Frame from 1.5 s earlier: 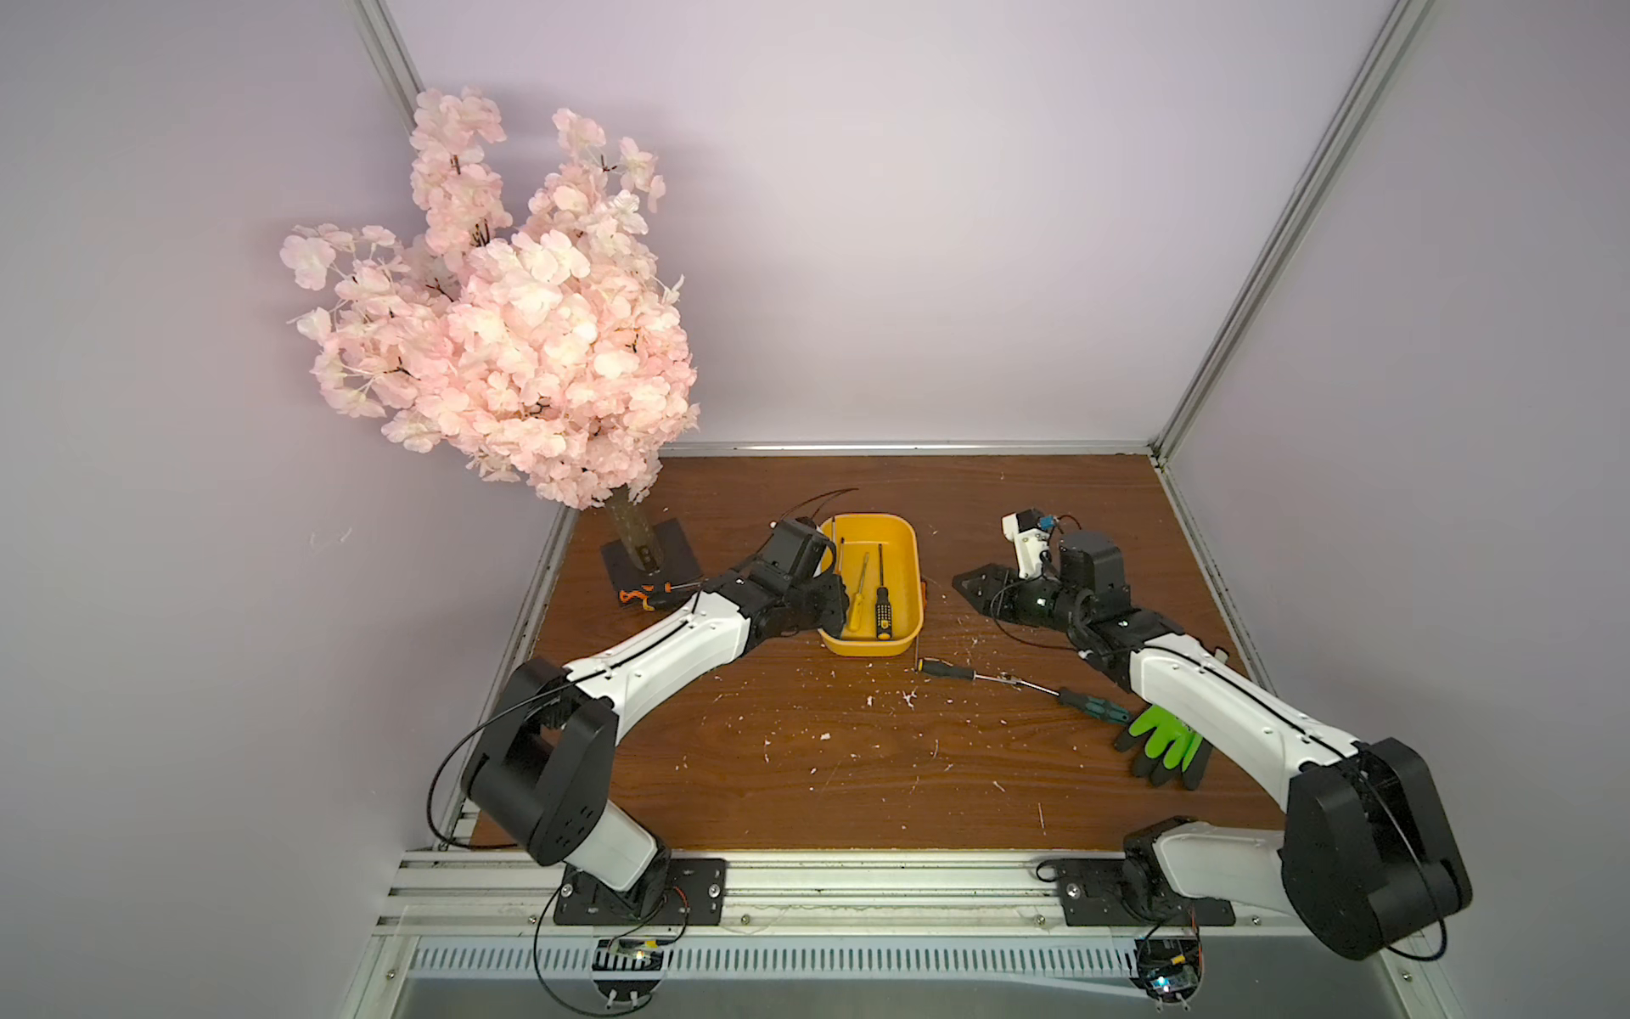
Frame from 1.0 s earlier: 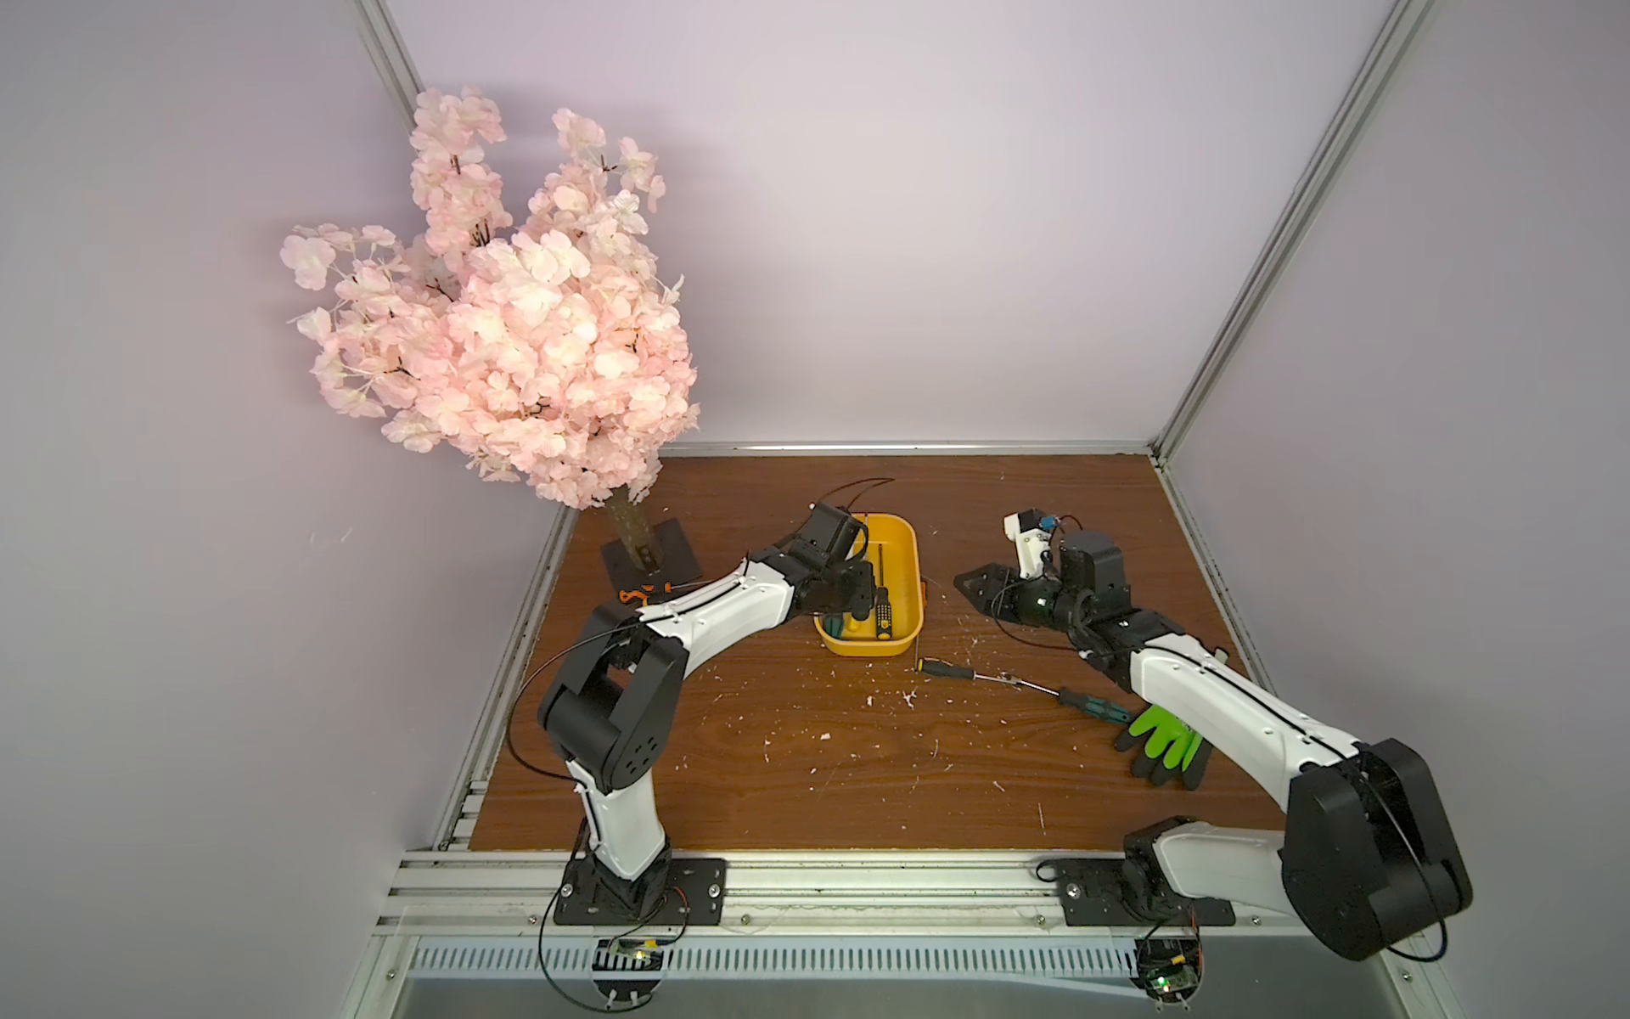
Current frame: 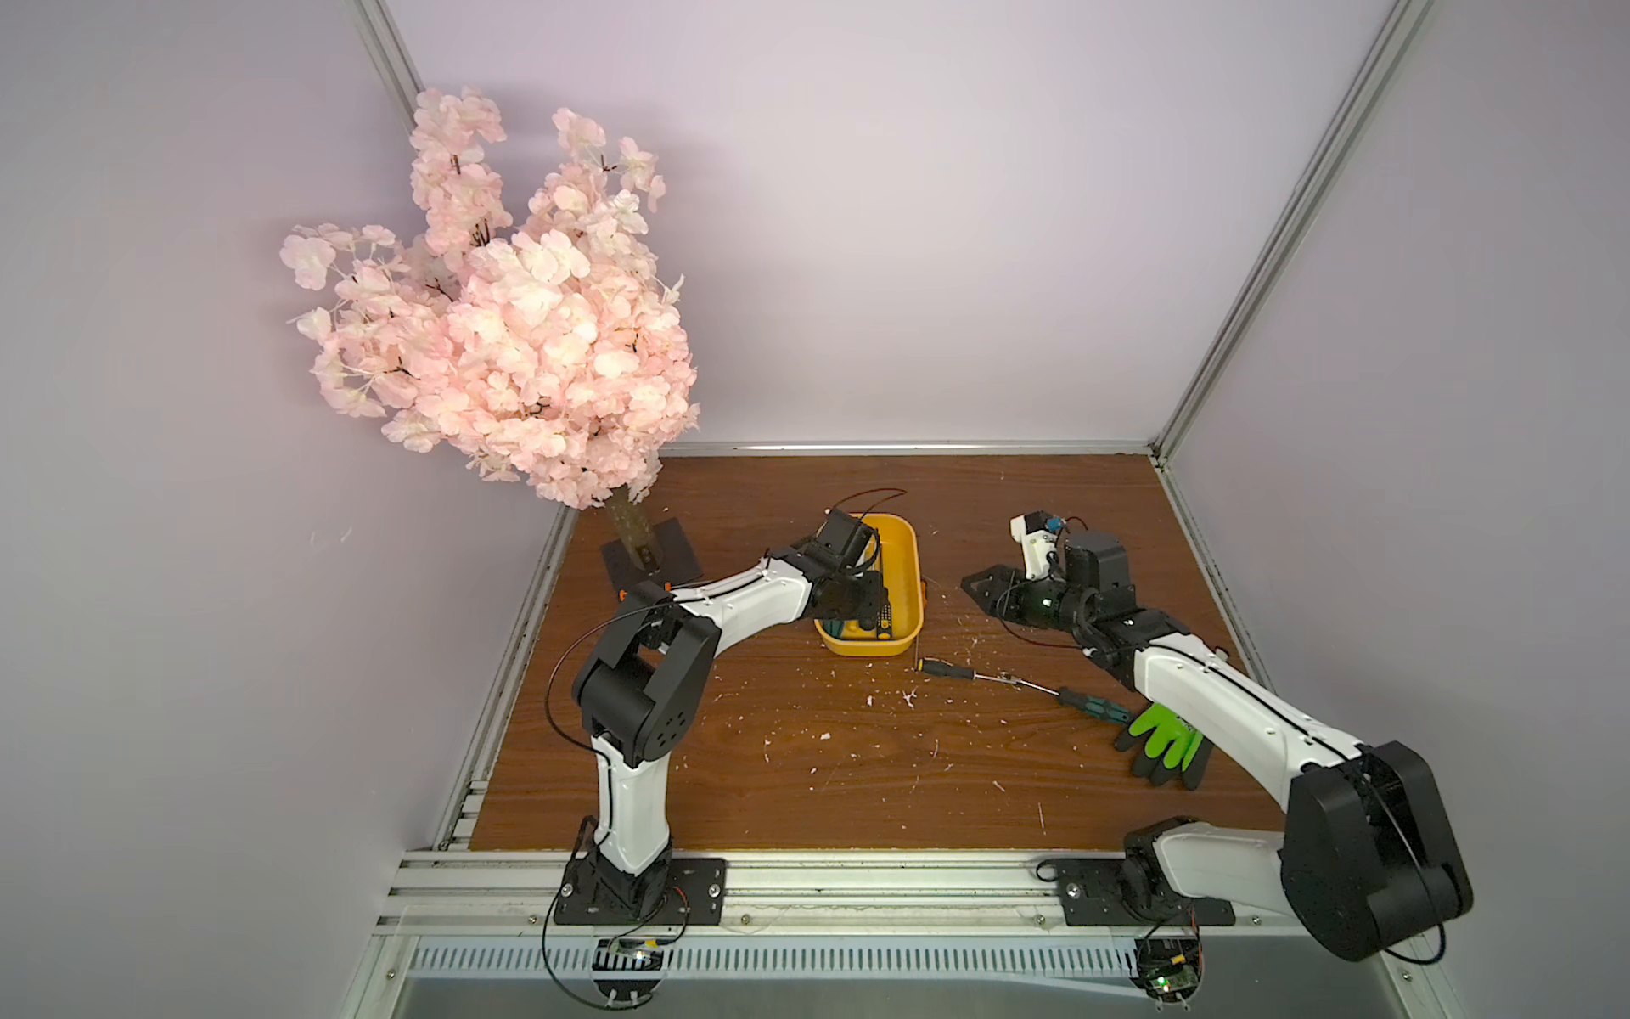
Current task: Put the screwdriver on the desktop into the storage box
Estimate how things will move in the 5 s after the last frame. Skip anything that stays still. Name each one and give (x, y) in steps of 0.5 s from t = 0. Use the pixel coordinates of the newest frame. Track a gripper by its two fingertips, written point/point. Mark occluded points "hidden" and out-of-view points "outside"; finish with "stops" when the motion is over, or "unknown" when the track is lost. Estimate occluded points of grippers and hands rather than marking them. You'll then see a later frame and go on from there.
left gripper: (863, 616)/(879, 619) (865, 602)/(880, 606) (866, 588)/(881, 594) (847, 593)/(857, 601) (843, 598)/(851, 609) (850, 596)/(857, 609) (853, 596)/(859, 611) (853, 599)/(858, 614) (848, 603)/(852, 619) (847, 609)/(848, 625) (844, 615)/(841, 630)
right gripper: (960, 581)/(970, 596) (960, 581)/(970, 596) (960, 581)/(970, 596) (965, 584)/(975, 599) (988, 605)/(998, 622) (1010, 637)/(1020, 657) (1006, 656)/(1016, 675) (1001, 660)/(1011, 678) (1019, 640)/(1025, 661) (1031, 626)/(1038, 649) (1026, 617)/(1041, 640)

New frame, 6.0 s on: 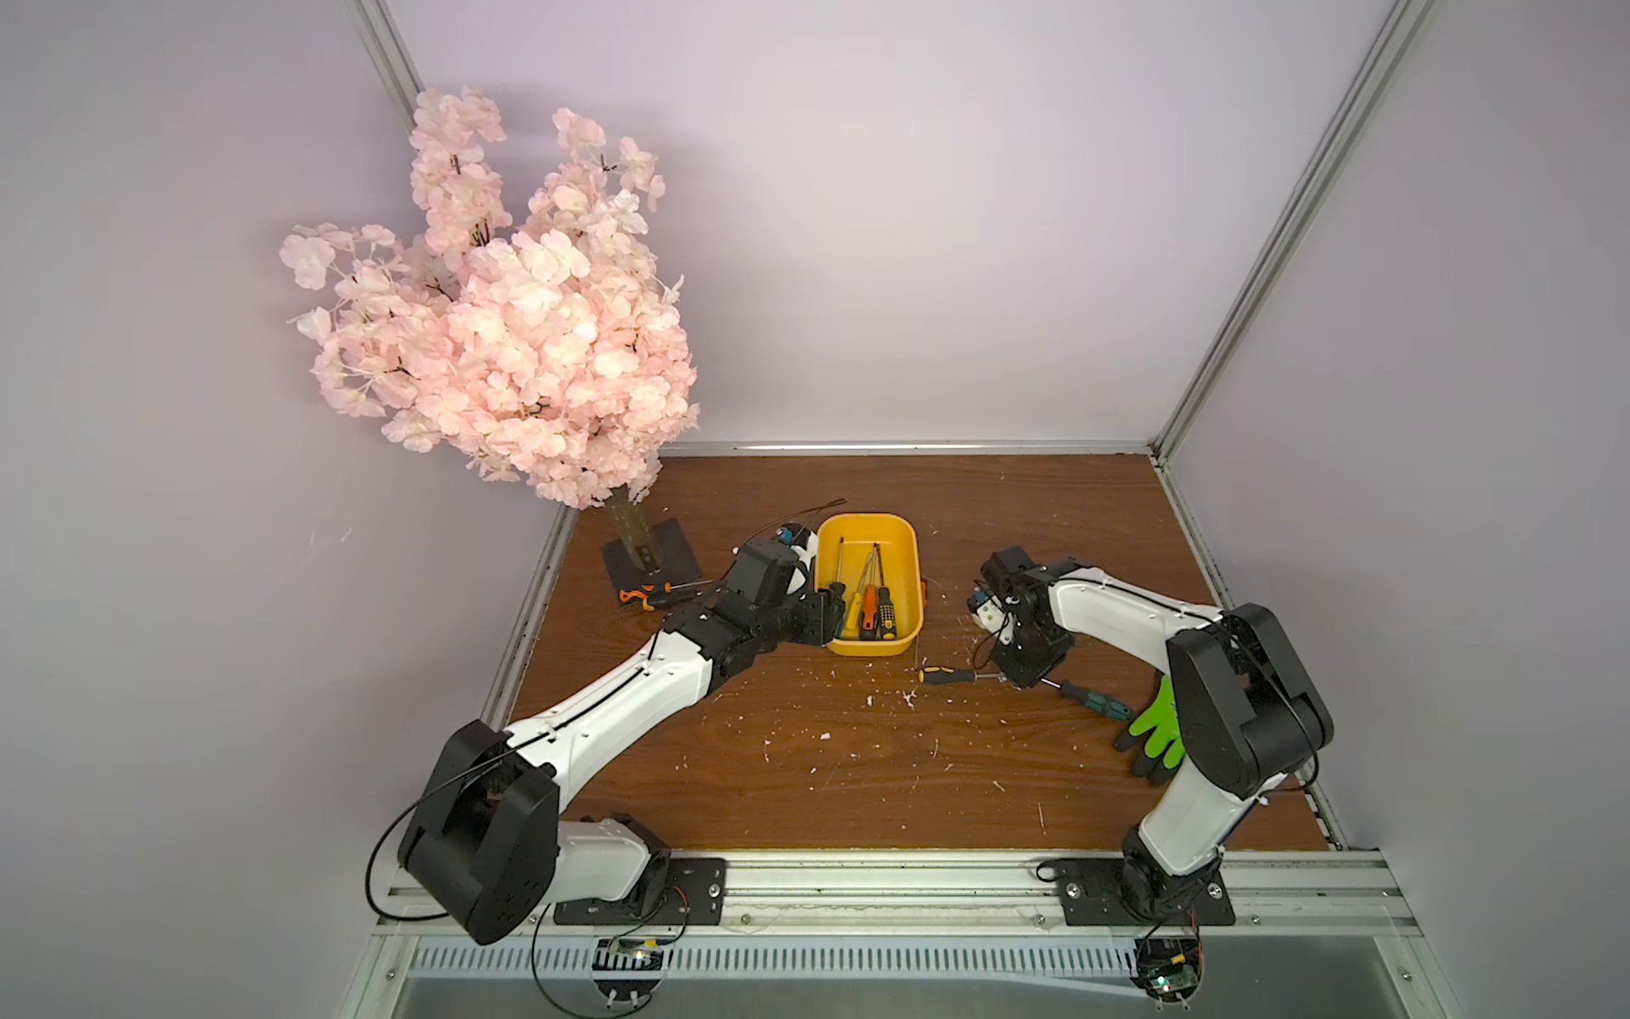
teal-handled screwdriver: (1070, 695) (1062, 684) (1061, 673) (1070, 662) (1082, 663) (1076, 650) (1061, 614) (944, 563) (895, 557) (891, 574) (890, 578)
right gripper: (998, 660)/(1024, 680) (997, 644)/(1024, 655) (1007, 640)/(1035, 641) (1036, 654)/(1064, 646) (1057, 656)/(1080, 647) (1061, 642)/(1076, 636) (1052, 611)/(1068, 608) (934, 565)/(950, 569) (885, 553)/(900, 558) (883, 569)/(896, 572) (882, 571)/(900, 577)

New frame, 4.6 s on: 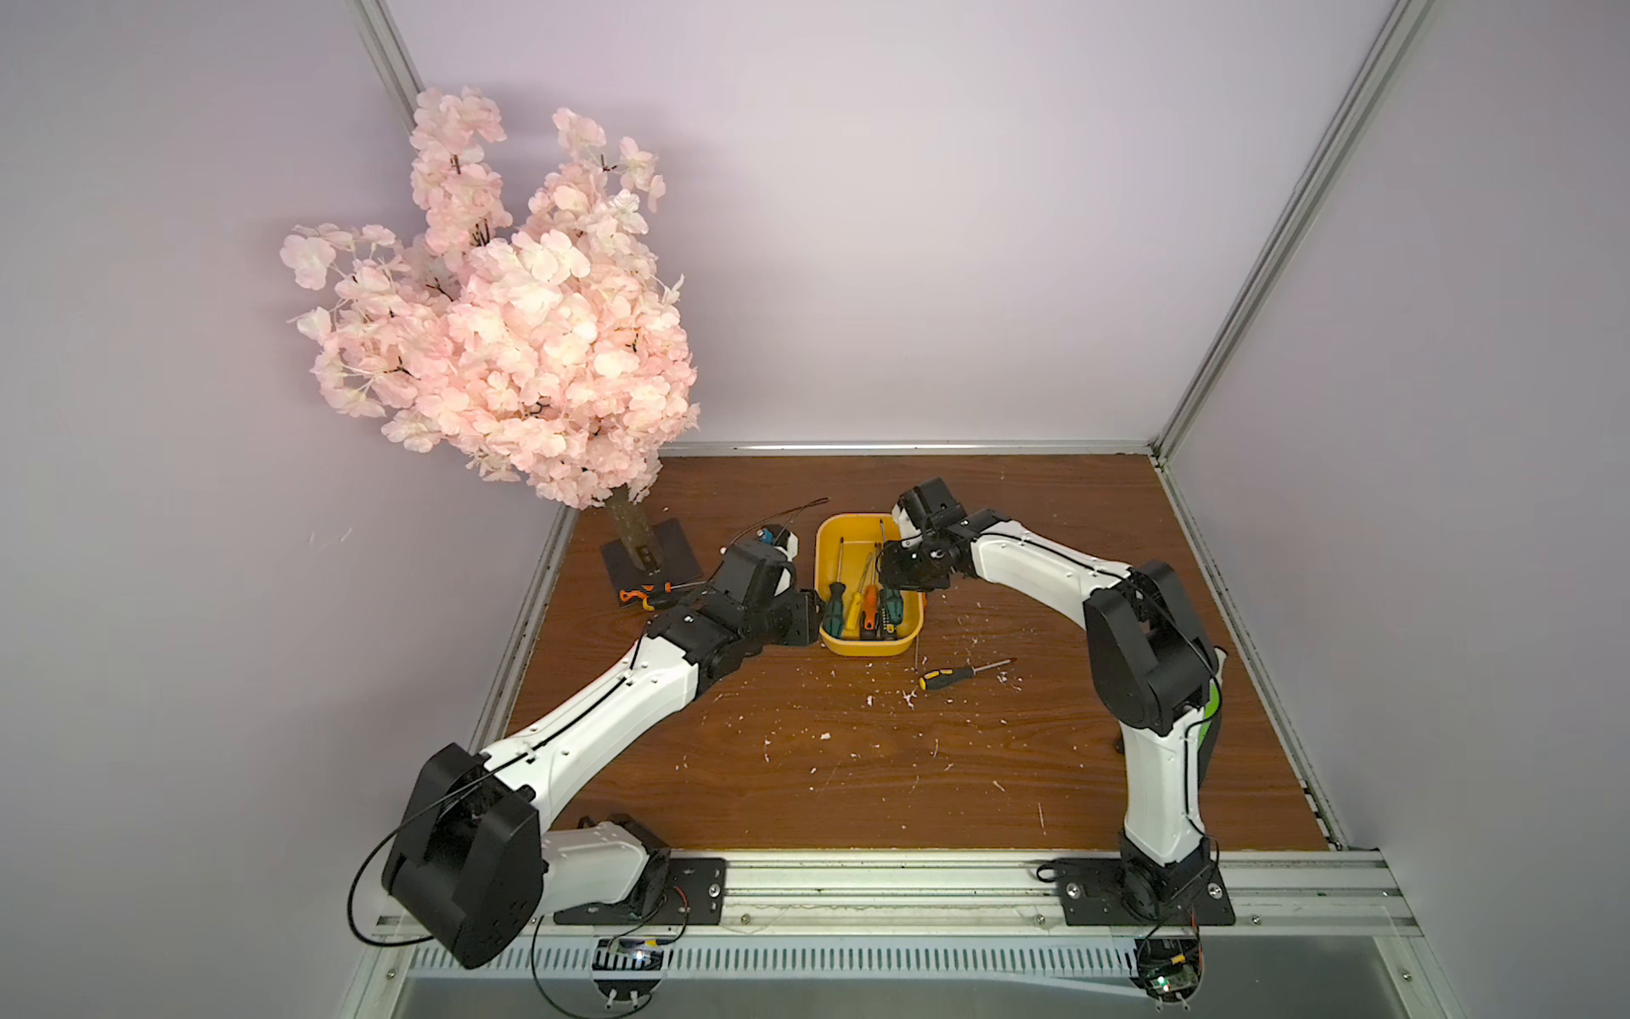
black and yellow screwdriver: (965, 673) (965, 673) (965, 673) (965, 673) (965, 673) (965, 673) (965, 673) (964, 673) (963, 673) (958, 673) (965, 629)
left gripper: (818, 619)/(815, 637) (818, 619)/(815, 637) (833, 616)/(831, 633) (853, 611)/(851, 629) (918, 614)/(911, 633) (945, 632)/(943, 649) (949, 657)/(956, 674) (947, 669)/(957, 688) (942, 675)/(953, 695) (945, 678)/(953, 688) (950, 650)/(960, 660)
right gripper: (884, 573)/(896, 576) (882, 571)/(901, 578) (904, 562)/(921, 576) (932, 550)/(945, 573) (998, 560)/(1011, 587) (1028, 573)/(1041, 601) (1044, 587)/(1057, 615) (1049, 595)/(1063, 623) (1049, 601)/(1065, 629) (1057, 599)/(1070, 627) (1059, 591)/(1072, 622)

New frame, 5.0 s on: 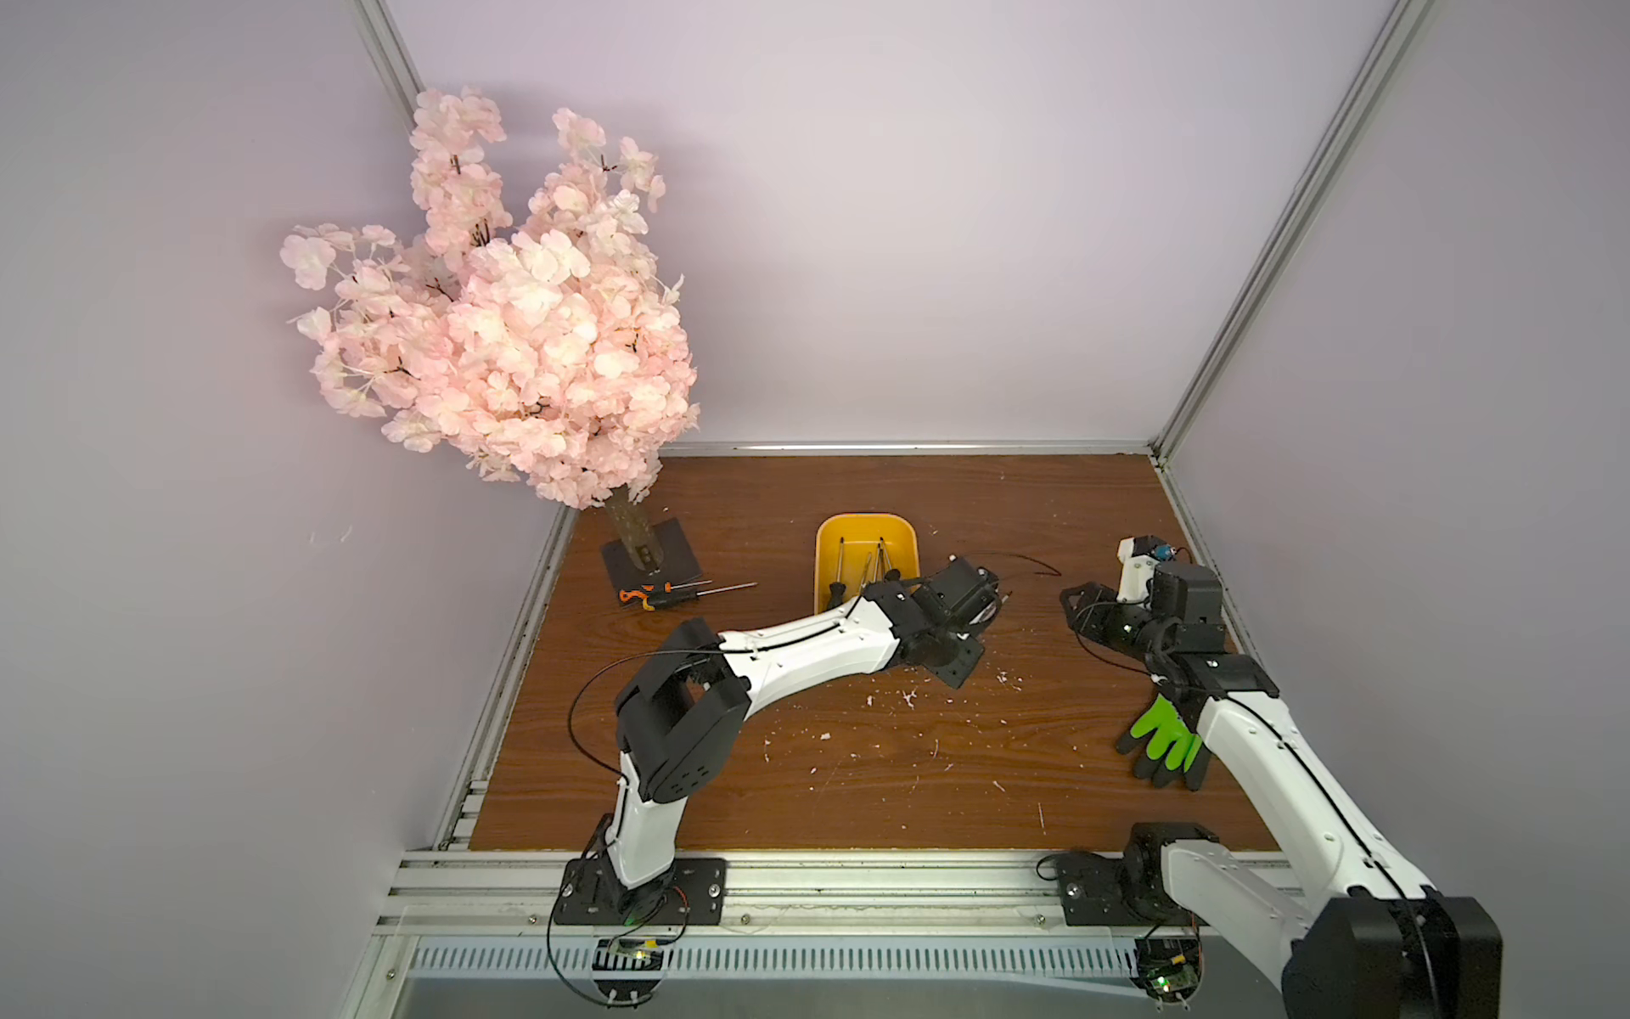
black and yellow screwdriver: (965, 629) (924, 581) (877, 573) (857, 580) (854, 592) stops
left gripper: (950, 650)/(960, 660) (908, 608)/(918, 614) (866, 599)/(877, 603) (850, 602)/(863, 605) (849, 611)/(861, 613) (847, 613)/(863, 616) (844, 606)/(864, 611) (838, 601)/(858, 606) (821, 618)/(839, 623) (812, 624)/(830, 629) (811, 626)/(827, 629)
right gripper: (1059, 591)/(1072, 622) (1031, 580)/(1045, 611) (1012, 576)/(1028, 606) (1008, 576)/(1024, 606) (1007, 578)/(1024, 606) (1004, 580)/(1021, 608) (980, 578)/(998, 604) (948, 574)/(965, 596) (931, 577)/(947, 595) (924, 590)/(939, 608) (916, 599)/(933, 616)

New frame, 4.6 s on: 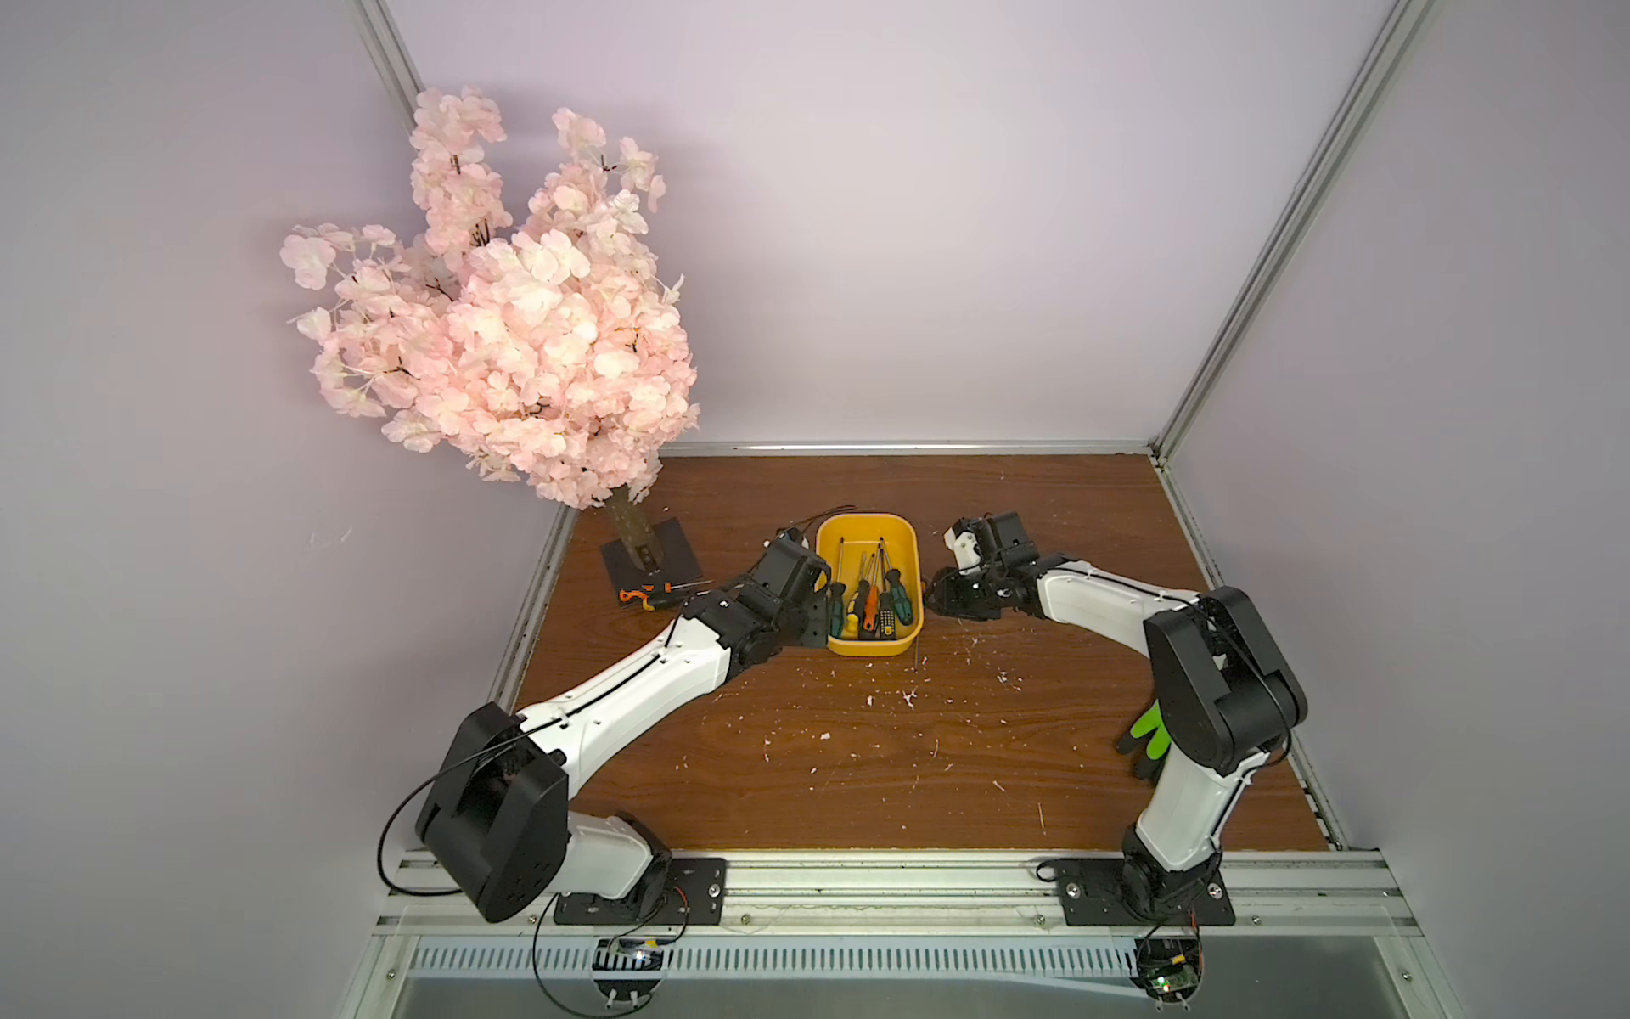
orange and black screwdriver: hidden hidden hidden hidden (937, 619) (956, 593) (951, 562) (926, 544) (905, 542) (894, 548) hidden
left gripper: (812, 624)/(830, 629) (811, 626)/(827, 629) (810, 627)/(823, 629) (810, 627)/(820, 629) (810, 627)/(822, 629) (815, 604)/(827, 609) (828, 560)/(828, 578) (845, 531)/(830, 557) (866, 531)/(850, 551) (883, 539)/(872, 555) (886, 555)/(881, 568)
right gripper: (922, 594)/(937, 611) (915, 601)/(932, 617) (913, 606)/(931, 619) (914, 609)/(932, 619) (924, 614)/(938, 615) (947, 594)/(960, 589) (945, 566)/(958, 559) (922, 551)/(934, 543) (907, 553)/(916, 544) (897, 564)/(904, 553) (894, 571)/(899, 555)

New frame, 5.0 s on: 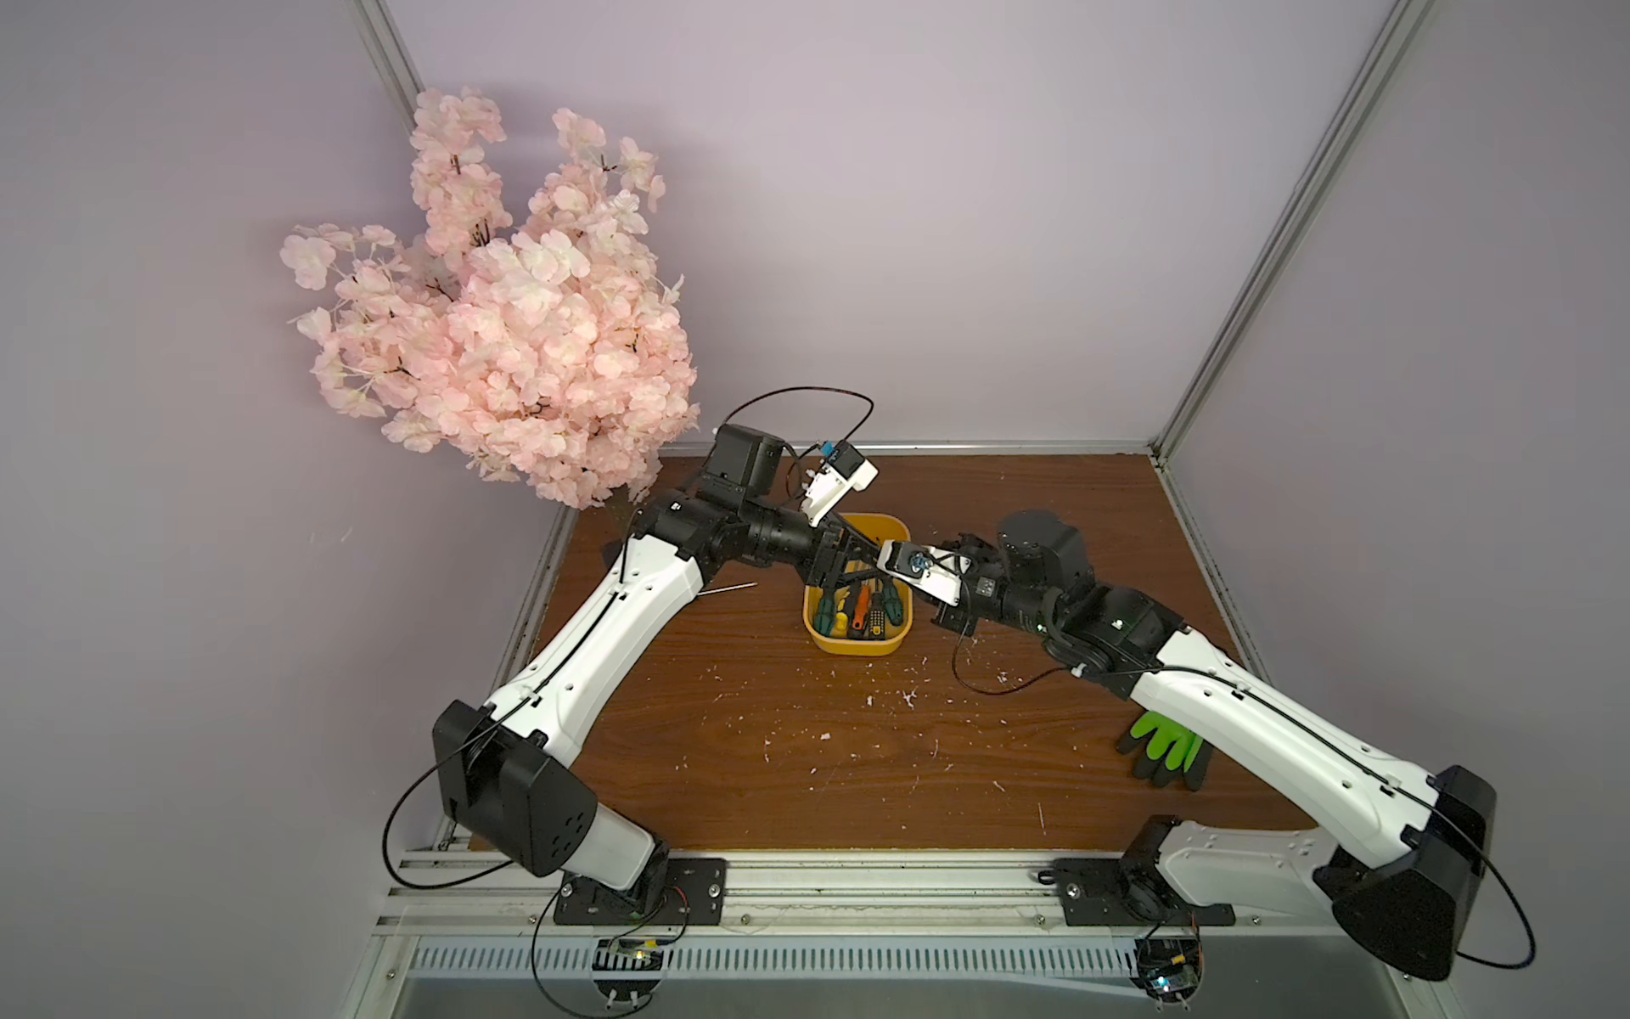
orange and black screwdriver: hidden hidden (875, 540) (857, 499) (879, 492) (870, 503) (864, 537) (870, 581) stops
left gripper: (886, 555)/(881, 568) (878, 547)/(874, 560) (865, 535)/(864, 547) (837, 509)/(844, 519) (857, 507)/(864, 517) (823, 527)/(845, 538) (773, 562)/(811, 566) (767, 576)/(802, 580) (769, 582)/(804, 585) (768, 584)/(792, 599) (767, 586)/(775, 616)
right gripper: (894, 571)/(899, 555) (909, 549)/(932, 528) (917, 530)/(947, 505) (895, 518)/(895, 497) (877, 505)/(861, 482) (868, 506)/(852, 484) (860, 533)/(847, 518) (866, 569)/(852, 562) (875, 579)/(853, 569) (885, 581)/(865, 571) (896, 581)/(879, 571)

